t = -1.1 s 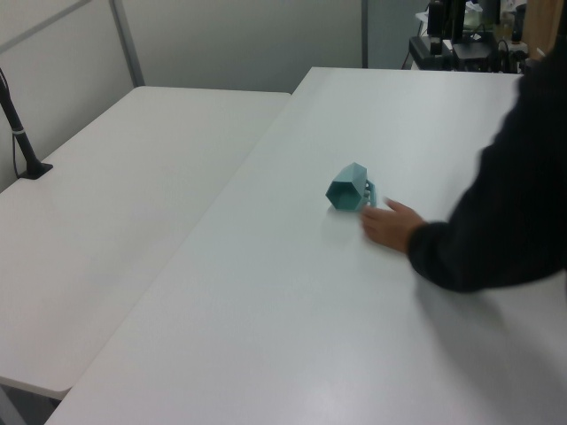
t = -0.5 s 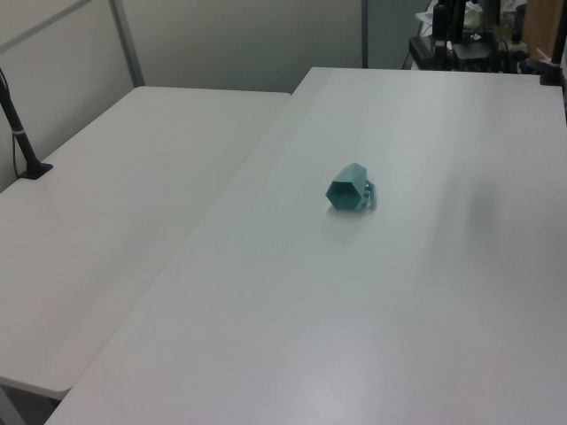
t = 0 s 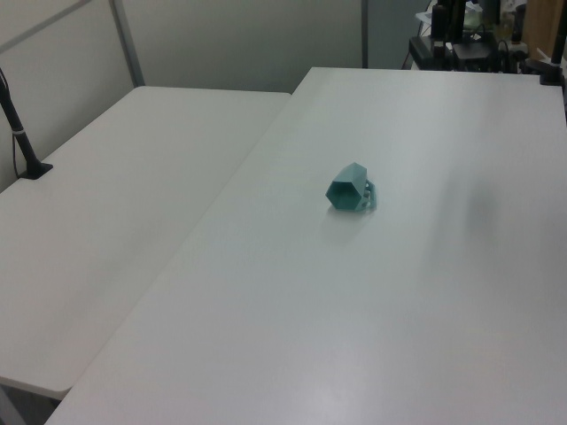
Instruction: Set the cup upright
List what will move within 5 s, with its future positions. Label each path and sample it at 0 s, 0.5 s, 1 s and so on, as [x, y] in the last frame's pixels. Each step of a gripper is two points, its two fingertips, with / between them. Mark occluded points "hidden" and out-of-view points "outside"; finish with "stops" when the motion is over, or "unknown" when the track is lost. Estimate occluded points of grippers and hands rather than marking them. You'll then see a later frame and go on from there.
teal faceted cup: [350, 188] [350, 188] [350, 188] [350, 188] [350, 188] [350, 188] [350, 188] [350, 188] [350, 188] [350, 184] [354, 156]
gripper: [447, 41]/[438, 56] [415, 46]/[399, 70] [377, 81]/[363, 120] [358, 114]/[352, 156] [352, 143]/[350, 185] [349, 154]/[348, 194] [348, 154]/[347, 192] [346, 156]/[345, 193] [346, 171]/[346, 177] [347, 169]/[347, 174] [350, 139]/[349, 143]

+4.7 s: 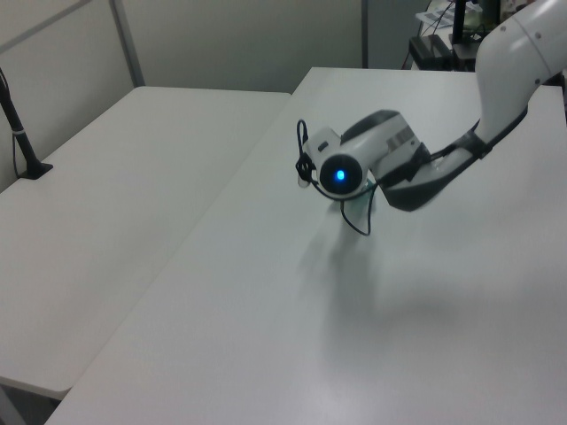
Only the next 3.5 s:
teal faceted cup: [350, 180] [358, 136] [376, 144] [387, 163] [392, 172] [393, 177] [398, 179] [399, 180]
gripper: [347, 163]/[346, 167] [359, 115]/[357, 119] [386, 129]/[384, 131] [396, 151]/[394, 152] [402, 157]/[399, 159] [403, 164]/[400, 165] [409, 152]/[389, 163] [407, 101]/[383, 111]

